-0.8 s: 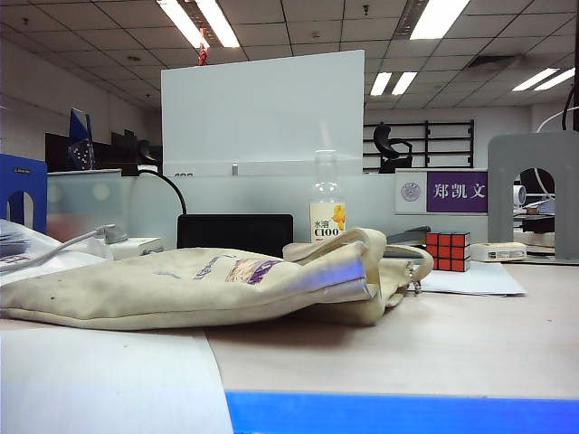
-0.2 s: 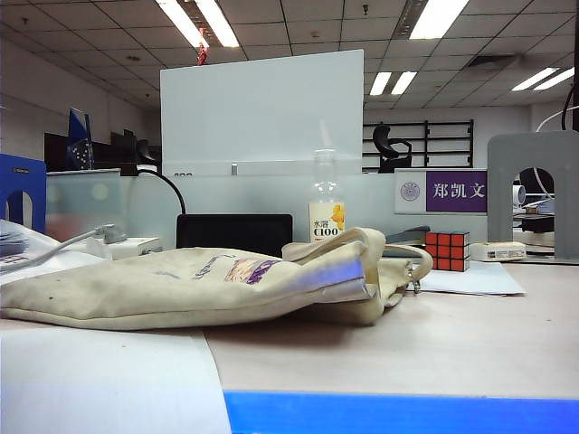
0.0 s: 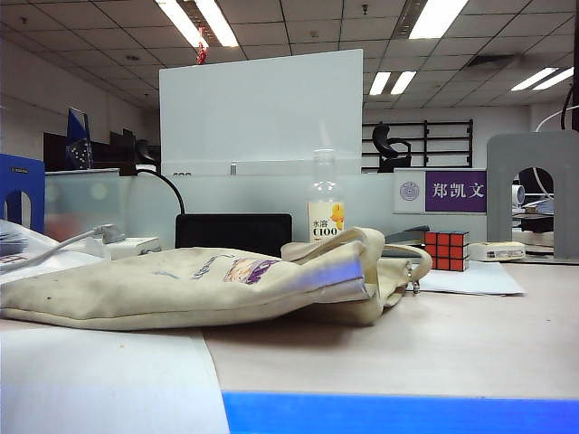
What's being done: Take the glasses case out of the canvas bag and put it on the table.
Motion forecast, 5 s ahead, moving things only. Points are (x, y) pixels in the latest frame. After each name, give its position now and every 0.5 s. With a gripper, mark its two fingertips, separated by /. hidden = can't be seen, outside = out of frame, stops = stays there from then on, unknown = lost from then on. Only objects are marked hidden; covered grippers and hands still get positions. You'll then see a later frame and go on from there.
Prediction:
beige canvas bag: (217, 282) (217, 282) (217, 282) (231, 280) (273, 283) (301, 280) (304, 252) (306, 234) (306, 233) (304, 223) (270, 233)
robot's left gripper: outside (180, 70)/(198, 62) (259, 197)/(315, 174) (264, 261)/(322, 247) (346, 241)/(405, 224) (399, 194)/(403, 192) (402, 78)/(406, 74) outside outside outside outside
robot's right gripper: outside outside outside (574, 63)/(575, 70) (576, 96)/(576, 103) outside (574, 218)/(577, 222) (371, 205)/(374, 209) (420, 223)/(422, 225) (342, 226)/(365, 244) (293, 272)/(345, 295)

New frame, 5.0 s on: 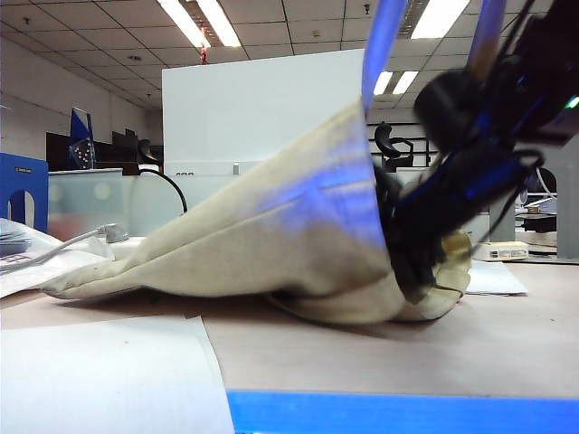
beige canvas bag: (271, 232) (240, 241) (217, 226) (216, 234) (218, 251) (220, 266) stops
blue glasses case: hidden hidden (394, 203) (493, 254) (518, 280) (511, 288) stops
robot's left gripper: outside outside (207, 34)/(210, 32) (162, 155)/(166, 154) (297, 69)/(318, 24) outside outside outside outside stops
robot's right gripper: (293, 264)/(344, 287) (260, 306)/(303, 310) (347, 209)/(390, 214) (511, 227)/(559, 226) (484, 271)/(555, 288) (493, 46)/(519, 63) outside outside outside outside outside

